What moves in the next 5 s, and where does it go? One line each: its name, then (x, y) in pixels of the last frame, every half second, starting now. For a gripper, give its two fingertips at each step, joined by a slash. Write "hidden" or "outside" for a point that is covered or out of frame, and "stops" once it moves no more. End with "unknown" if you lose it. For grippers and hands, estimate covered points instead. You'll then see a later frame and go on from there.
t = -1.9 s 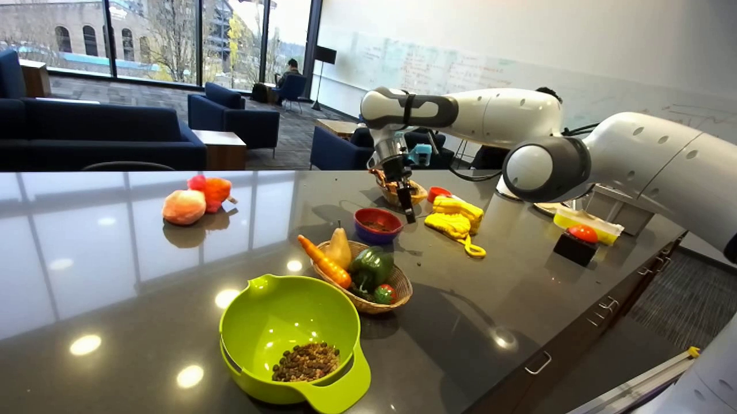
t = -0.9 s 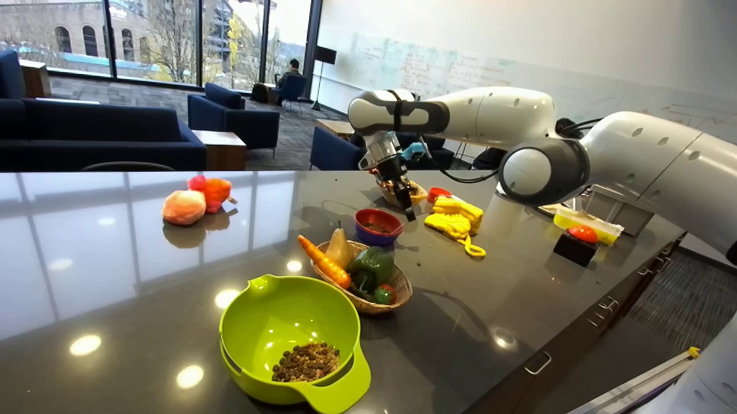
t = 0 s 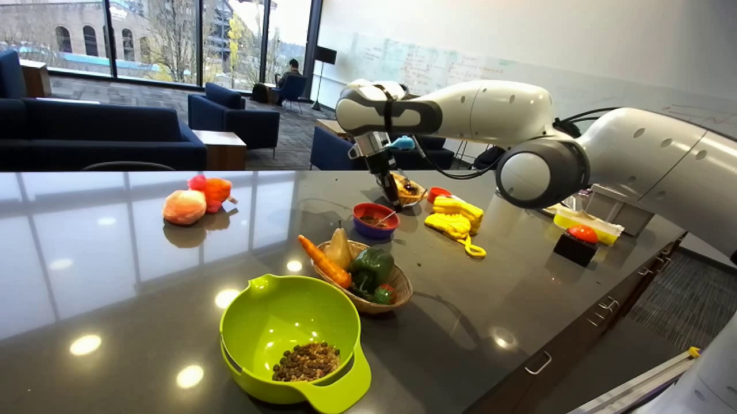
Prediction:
silver fork: (394, 213) (401, 211) (403, 209) (400, 206) (387, 208) (386, 207) (394, 204) (402, 200) (398, 194) (391, 200) (388, 212)
gripper: (400, 211)/(400, 212) (412, 206)/(412, 207) (414, 205)/(414, 205) (404, 205)/(404, 206) (394, 206)/(394, 207) (392, 205)/(392, 206) (398, 203)/(398, 204) (407, 198)/(406, 199) (402, 195)/(401, 196) (394, 201)/(393, 201) (391, 213)/(391, 214)

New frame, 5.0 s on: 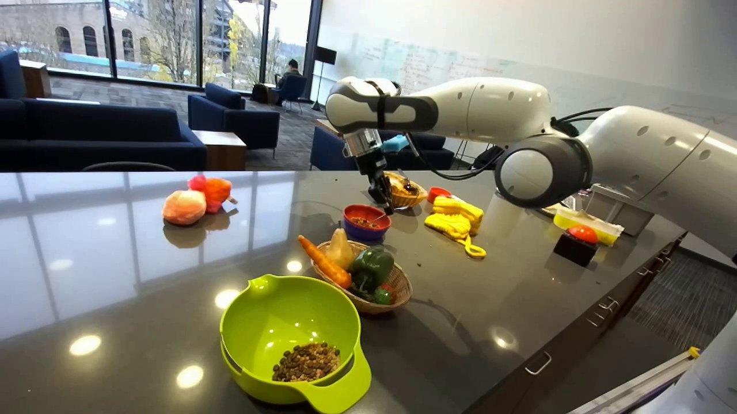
gripper: (391, 213)/(391, 214) (388, 212)/(387, 213) (394, 210)/(394, 211) (407, 210)/(407, 211) (398, 210)/(397, 210) (387, 209)/(386, 210) (389, 210)/(388, 211) (399, 208)/(399, 209) (405, 208)/(405, 208) (395, 209)/(395, 210) (393, 208)/(391, 211)

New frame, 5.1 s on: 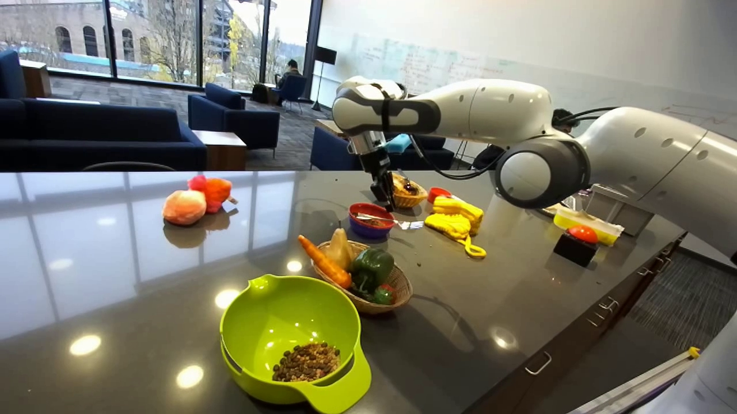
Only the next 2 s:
gripper: (393, 208)/(391, 211) (396, 195)/(387, 204) (392, 169)/(376, 175) (391, 143)/(369, 145) (395, 123)/(369, 123)

